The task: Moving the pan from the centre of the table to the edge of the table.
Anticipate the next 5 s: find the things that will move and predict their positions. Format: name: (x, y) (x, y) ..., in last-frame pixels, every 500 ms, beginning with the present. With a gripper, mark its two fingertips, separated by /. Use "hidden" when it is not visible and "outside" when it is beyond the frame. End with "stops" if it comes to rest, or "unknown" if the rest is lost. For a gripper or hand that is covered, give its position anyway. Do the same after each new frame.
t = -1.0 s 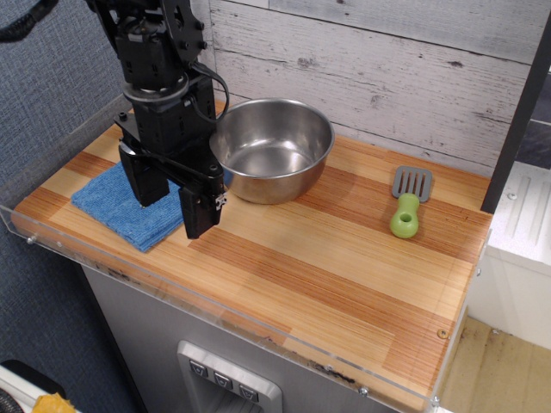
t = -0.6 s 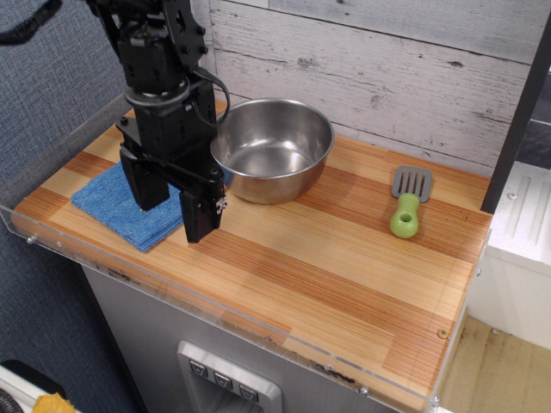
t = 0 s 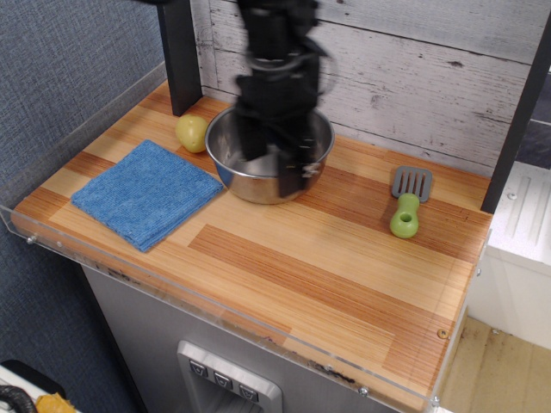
stainless steel pan: (270, 151) (268, 149) (254, 143) (241, 136) (238, 159) (287, 234) (331, 260) stops
black robot gripper: (253, 157)/(291, 194) (299, 163)/(327, 198) (289, 170)/(308, 190) (280, 177)/(289, 182) (294, 210)/(300, 213) (342, 299)/(351, 305) (376, 319)/(387, 328) (373, 321)/(387, 334) (335, 293)/(384, 339) (252, 213)/(306, 247) (170, 134)/(227, 156)

